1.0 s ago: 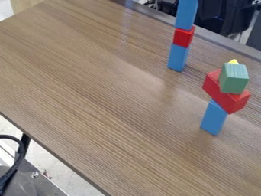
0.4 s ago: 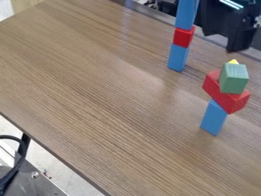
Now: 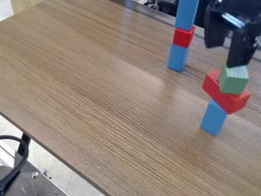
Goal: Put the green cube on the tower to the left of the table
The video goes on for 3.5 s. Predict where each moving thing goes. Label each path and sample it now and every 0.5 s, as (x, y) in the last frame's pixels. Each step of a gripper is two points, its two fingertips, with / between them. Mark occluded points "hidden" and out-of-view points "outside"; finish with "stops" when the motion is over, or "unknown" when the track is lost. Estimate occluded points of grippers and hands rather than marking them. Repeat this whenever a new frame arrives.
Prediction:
green cube: (234, 78) (234, 78) (234, 79) (229, 76) (195, 70) (166, 86) (157, 85) (155, 86)
black robot gripper: (214, 46)/(237, 65) (217, 61)/(237, 82) (221, 71)/(237, 91) (215, 71)/(230, 88) (179, 69)/(198, 80) (154, 94)/(173, 98) (146, 88)/(164, 94) (143, 87)/(161, 95)

